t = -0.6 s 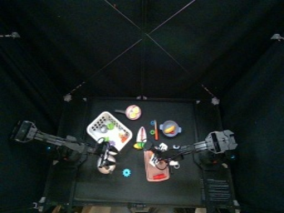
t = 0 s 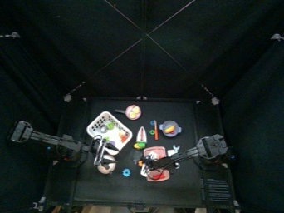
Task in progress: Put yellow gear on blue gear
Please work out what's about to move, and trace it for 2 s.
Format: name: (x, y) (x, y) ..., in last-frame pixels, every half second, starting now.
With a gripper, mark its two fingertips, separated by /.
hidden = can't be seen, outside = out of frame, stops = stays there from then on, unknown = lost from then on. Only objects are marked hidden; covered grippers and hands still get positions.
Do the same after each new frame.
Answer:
yellow-orange gear: (142, 164) (131, 169) (127, 172) stops
robot's left gripper: (120, 151)/(116, 162) (113, 148)/(109, 160) stops
robot's right gripper: (143, 167)/(147, 159) (132, 173)/(135, 165) (127, 178)/(130, 169) (125, 179)/(129, 170) (125, 178)/(128, 169)

